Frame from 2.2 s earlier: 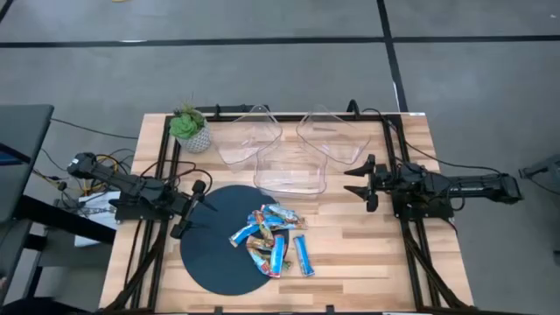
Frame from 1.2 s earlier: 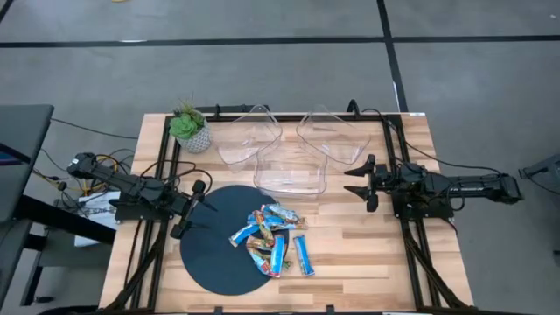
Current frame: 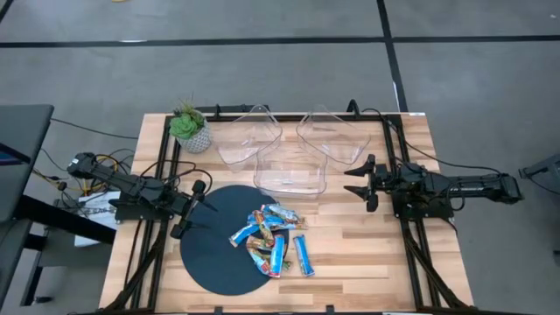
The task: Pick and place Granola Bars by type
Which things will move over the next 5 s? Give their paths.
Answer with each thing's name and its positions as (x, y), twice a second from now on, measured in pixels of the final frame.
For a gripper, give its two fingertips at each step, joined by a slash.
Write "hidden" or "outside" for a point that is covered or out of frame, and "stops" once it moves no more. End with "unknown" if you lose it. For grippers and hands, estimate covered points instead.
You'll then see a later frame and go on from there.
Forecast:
granola bar with red and light blue wrapper: (263, 226) (263, 226) (263, 226) (263, 226) (263, 226) (264, 227) (266, 222) (263, 169) (249, 146) (239, 145) (237, 151)
robot's left gripper: (218, 213)/(211, 228) (219, 213)/(212, 228) (231, 208)/(226, 223) (258, 217)/(252, 229) (267, 223)/(260, 232) (267, 224)/(264, 227) (269, 221)/(269, 222) (267, 159)/(267, 161) (242, 138)/(242, 139) (235, 139)/(238, 144) (232, 135)/(240, 145)

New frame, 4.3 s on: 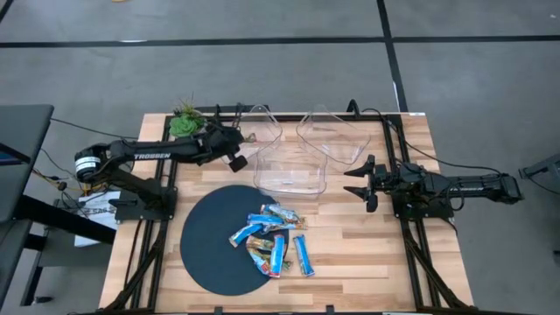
granola bar with red and light blue wrapper: (282, 213) (282, 213) (282, 213) (282, 213) (282, 213) (282, 213) (283, 215) (290, 204) hidden hidden hidden
robot's left gripper: (238, 140)/(239, 142) (232, 136)/(239, 145) (248, 144)/(254, 157) (266, 198)/(262, 213) (284, 205)/(279, 219) (286, 205)/(281, 218) (282, 213)/(280, 218) (289, 197)/(289, 199) (258, 141)/(259, 143) (238, 135)/(239, 136) (233, 132)/(238, 141)

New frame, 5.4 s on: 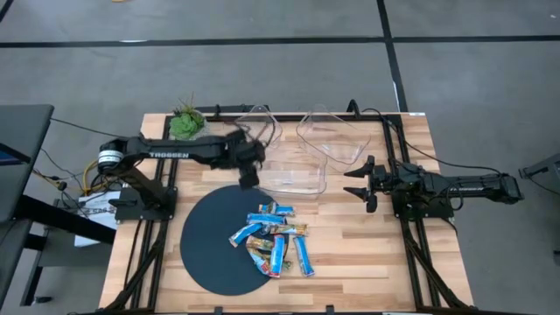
blue granola bar: (265, 220) (265, 220) (269, 219) (275, 216) (276, 216) (284, 212) (295, 163) (289, 118) (305, 107) (311, 118) (313, 132)
robot's left gripper: (252, 156)/(255, 167) (256, 211)/(253, 224) (263, 218)/(261, 229) (266, 211)/(264, 223) (267, 215)/(266, 219) (283, 216)/(282, 217) (298, 160)/(299, 161) (287, 113)/(288, 114) (303, 105)/(303, 106) (322, 114)/(322, 116) (319, 109)/(321, 120)

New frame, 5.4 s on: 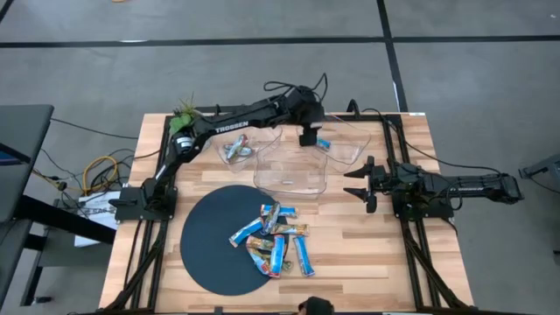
robot's left gripper: (320, 113)/(322, 128) (318, 152)/(315, 166) (296, 202)/(288, 215) (278, 232)/(272, 247) (258, 249)/(253, 265) (256, 248)/(250, 261) (262, 249)/(257, 262) (260, 259)/(258, 263) (258, 261)/(256, 266) (264, 260)/(262, 265) (294, 228)/(294, 230)

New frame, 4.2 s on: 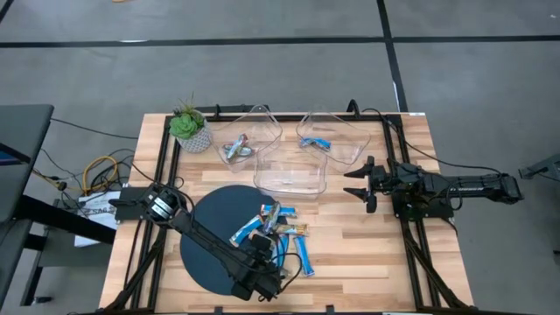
robot's left gripper: (257, 263)/(255, 267) (275, 254)/(274, 258) (298, 206)/(299, 208) (266, 146)/(266, 148) (251, 119)/(251, 121) (240, 125)/(240, 127) (241, 141)/(242, 143) (240, 140)/(245, 146) (248, 143)/(254, 153) (255, 197)/(259, 208) (247, 229)/(252, 238)

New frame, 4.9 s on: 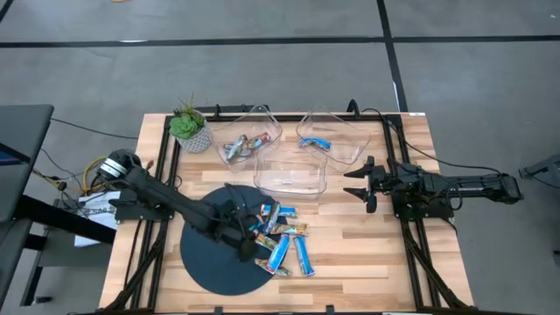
blue granola bar: (246, 232) (249, 231) (251, 230) (252, 231) (264, 221) (282, 193) (290, 176) (286, 174) (282, 181) stops
robot's left gripper: (248, 227)/(253, 236) (242, 230)/(248, 238) (238, 230)/(244, 239) (243, 234)/(246, 238) (260, 227)/(261, 230) (284, 194)/(285, 197) (290, 174)/(290, 178) (284, 173)/(285, 177) (282, 169)/(284, 179) (287, 187)/(288, 200) (267, 212)/(273, 221)

